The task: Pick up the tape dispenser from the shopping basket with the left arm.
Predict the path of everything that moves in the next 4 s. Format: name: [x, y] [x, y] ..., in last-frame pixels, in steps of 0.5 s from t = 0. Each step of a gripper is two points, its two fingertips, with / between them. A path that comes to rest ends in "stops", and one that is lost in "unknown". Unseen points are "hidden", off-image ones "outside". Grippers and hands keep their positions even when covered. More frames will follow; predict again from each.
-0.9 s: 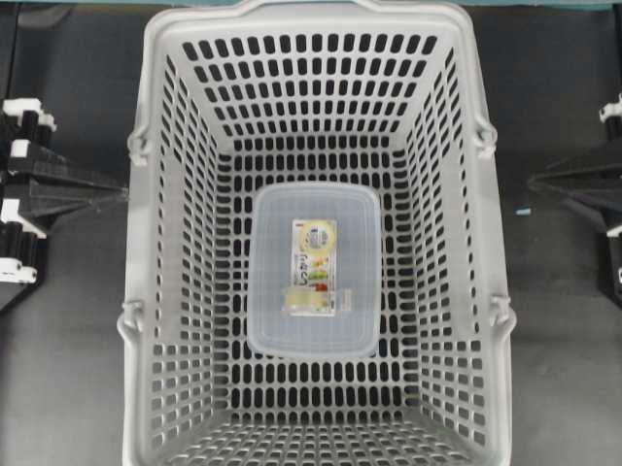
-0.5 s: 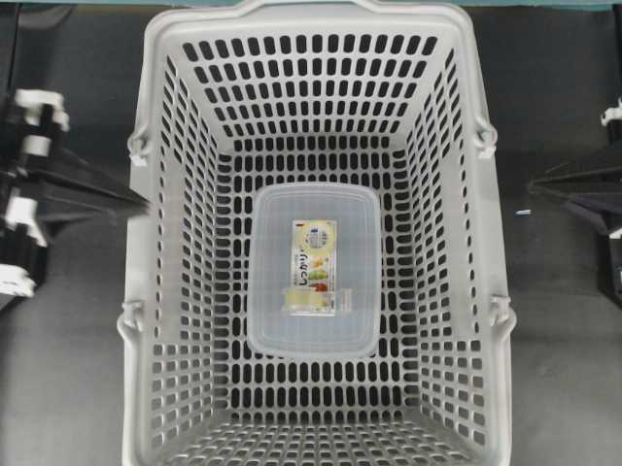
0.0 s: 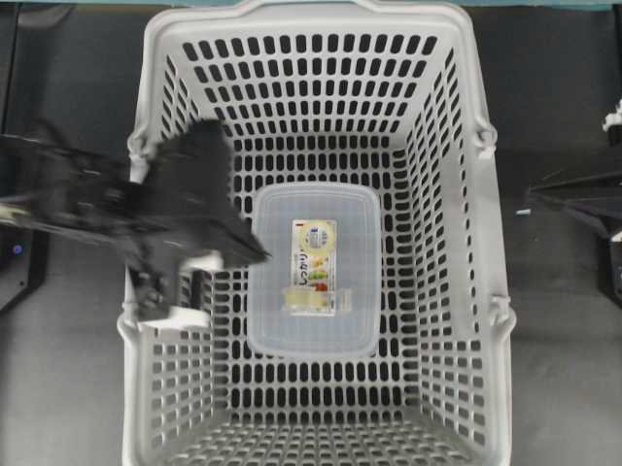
clear tape dispenser with yellow tape: [317, 300] [317, 300] [317, 300] [319, 299] [327, 270] [332, 272] [336, 274] [335, 277] [328, 283]
left gripper: [270, 253]/[267, 259] [309, 240]/[301, 294] [313, 270]/[308, 317] [311, 288]/[309, 308] [318, 258]/[315, 282] [323, 260]/[320, 283] [326, 262]/[324, 286] [324, 265]/[322, 288] [321, 273]/[317, 294]
right gripper: [526, 189]/[526, 195] [533, 166]/[538, 214] [537, 161]/[546, 222] [537, 162]/[545, 222] [545, 159]/[552, 220] [546, 158]/[553, 219] [544, 161]/[551, 222] stops

